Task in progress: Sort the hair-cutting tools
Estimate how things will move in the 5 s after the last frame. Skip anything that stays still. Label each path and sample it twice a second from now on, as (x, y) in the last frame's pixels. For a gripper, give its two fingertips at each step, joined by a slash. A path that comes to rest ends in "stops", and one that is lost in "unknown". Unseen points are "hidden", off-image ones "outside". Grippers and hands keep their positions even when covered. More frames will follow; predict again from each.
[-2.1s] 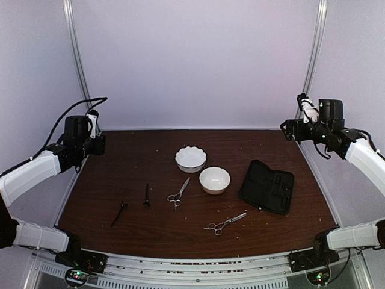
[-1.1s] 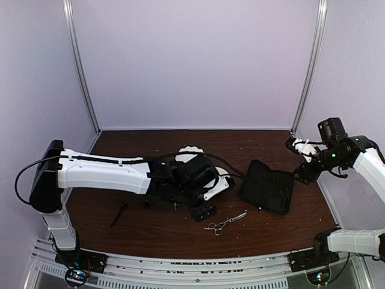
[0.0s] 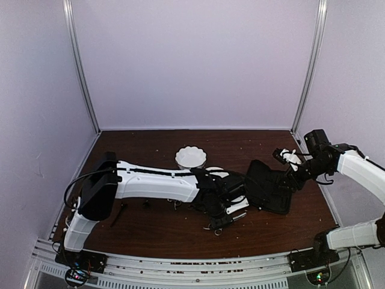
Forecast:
silver thinning shears: (224, 224) (224, 224) (212, 225) (177, 230) (171, 230) stops
black zippered tool case: (267, 187) (267, 187) (267, 187) (267, 187) (267, 187) (267, 197) (266, 211) (255, 222) (250, 223) stops
robot's left gripper: (221, 214)/(226, 227) (226, 218)/(229, 227) (221, 223)/(222, 226) (177, 229)/(178, 232) (167, 213)/(174, 228) (170, 190)/(184, 205) (153, 175)/(170, 184) (148, 176)/(165, 185) (160, 187)/(173, 195) (175, 196)/(186, 204) (170, 195)/(182, 203)
robot's right gripper: (276, 186)/(283, 177) (276, 186)/(282, 177) (276, 186)/(282, 177) (282, 196)/(287, 186) (284, 205)/(286, 196) (279, 216)/(279, 206) (263, 232)/(261, 222) (237, 249)/(232, 240) (246, 219)/(243, 206) (248, 198)/(249, 188) (246, 196)/(246, 189)

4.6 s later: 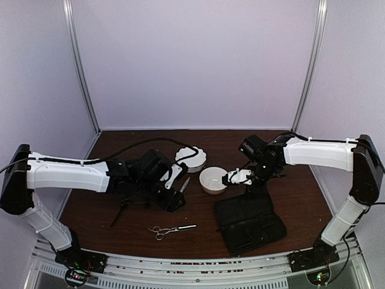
silver thinning shears: (171, 231) (171, 231) (171, 231) (171, 231) (171, 231) (171, 231) (171, 231) (170, 230) (184, 220) (195, 216) (185, 222)
black zippered tool case: (250, 223) (249, 222) (247, 220) (242, 214) (244, 212) (244, 212) (244, 212) (244, 212) (244, 212) (244, 212) (236, 213)
robot's left gripper: (173, 196)/(184, 204) (170, 195)/(182, 203) (167, 195)/(179, 203) (166, 195)/(178, 204) (171, 204)/(179, 215) (167, 223)/(170, 235) (173, 226)/(175, 234) (171, 228)/(172, 232) (193, 207)/(194, 210) (198, 214)/(199, 217) (187, 219)/(187, 222)
robot's right gripper: (247, 198)/(247, 188) (246, 195)/(246, 191) (239, 191)/(239, 191) (240, 187)/(240, 186) (243, 190)/(244, 184) (255, 180)/(258, 171) (255, 183)/(257, 174) (261, 183)/(264, 175) (280, 195)/(285, 187) (288, 209)/(292, 201) (274, 220)/(276, 212)

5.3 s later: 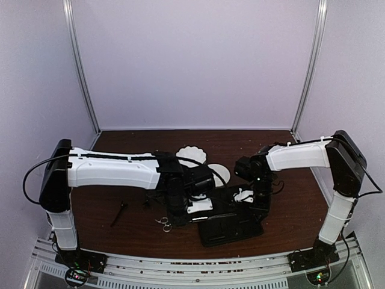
silver thinning shears: (179, 222) (177, 223) (185, 229) (186, 232) (199, 229) (206, 229) (211, 228) (214, 228) stops
robot's left gripper: (181, 220)/(182, 223) (179, 221)/(180, 225) (188, 227)/(189, 230) (188, 231)/(189, 234) (201, 228)/(201, 231) (209, 228)/(209, 231) (215, 227)/(215, 230) (204, 220)/(207, 231) (194, 221)/(198, 229) (196, 224)/(199, 231) (201, 228)/(203, 231)
robot's right gripper: (257, 223)/(258, 215) (255, 205)/(258, 196) (249, 195)/(252, 188) (249, 193)/(252, 186) (249, 193)/(252, 186) (249, 193)/(252, 186) (249, 193)/(252, 186) (254, 191)/(258, 183) (271, 211)/(273, 200) (265, 216)/(266, 205) (262, 217)/(264, 206)

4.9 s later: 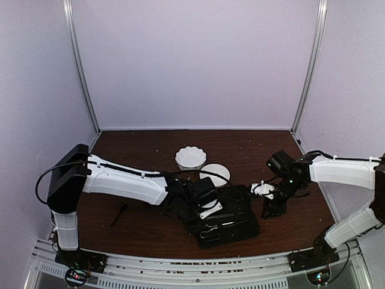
silver thinning shears: (214, 228) (219, 227) (223, 225) stops
silver pointed scissors: (179, 193) (179, 193) (179, 193) (179, 193) (179, 193) (179, 193) (178, 194) (178, 194) (163, 202) (164, 213) (164, 214)
robot's left gripper: (199, 227)/(202, 231) (210, 225)/(211, 228) (213, 224)/(215, 227) (213, 218)/(217, 224) (190, 173)/(200, 187) (165, 173)/(176, 181) (176, 186)/(186, 192) (178, 190)/(187, 195) (166, 202)/(170, 204) (160, 214)/(170, 219) (147, 213)/(148, 213)
robot's right gripper: (262, 217)/(264, 206) (262, 218)/(263, 208) (261, 219)/(263, 209) (262, 218)/(263, 208) (265, 207)/(267, 195) (266, 185)/(272, 172) (264, 188)/(270, 176) (263, 189)/(269, 177) (263, 190)/(269, 179) stops

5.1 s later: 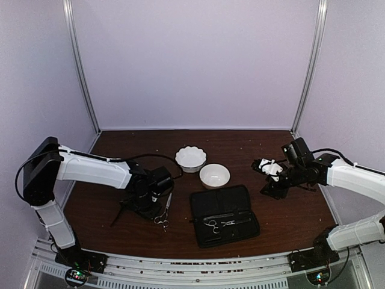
silver pointed scissors: (164, 214) (167, 216) (171, 215) (171, 215) (171, 215) (171, 215) (171, 215) (171, 215) (171, 215) (170, 220) (167, 232)
robot's left gripper: (147, 215)/(148, 215) (161, 224)/(162, 225) (165, 209)/(168, 211) (120, 125)/(143, 136) (93, 139)/(117, 138) (80, 125)/(106, 123) (68, 127)/(94, 123) (78, 124)/(103, 124) (79, 123)/(104, 123) (76, 123)/(101, 123) (75, 123)/(101, 123)
robot's right gripper: (261, 192)/(266, 181) (260, 194)/(265, 183) (259, 192)/(264, 181) (227, 157)/(233, 143) (177, 152)/(190, 137) (156, 209)/(163, 193) (161, 210)/(169, 198) (165, 213)/(172, 203) (166, 213)/(172, 206) (162, 222)/(165, 217) (165, 237)/(166, 228)

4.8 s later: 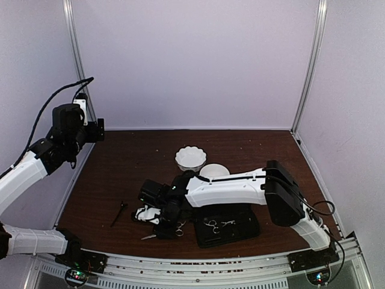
silver pointed scissors: (167, 232) (167, 233) (168, 234) (169, 236) (180, 232) (198, 226) (257, 214) (275, 215) (271, 219) (266, 222) (258, 226)
robot's left gripper: (75, 123)/(101, 123) (76, 123)/(101, 123) (76, 123)/(102, 123) (76, 123)/(102, 123) (76, 123)/(102, 124) (95, 124)/(116, 128) (159, 155)/(177, 170) (174, 187)/(187, 200) (174, 203)/(185, 214) (173, 211)/(185, 222) (175, 220)/(186, 230)
robot's right gripper: (161, 237)/(163, 229) (170, 237)/(170, 228) (166, 240)/(166, 232) (167, 236)/(167, 234) (163, 226)/(162, 223) (197, 225)/(196, 223) (256, 215)/(256, 212) (276, 216)/(275, 214) (272, 220)/(271, 218) (264, 224)/(263, 222) (256, 229)/(255, 227)

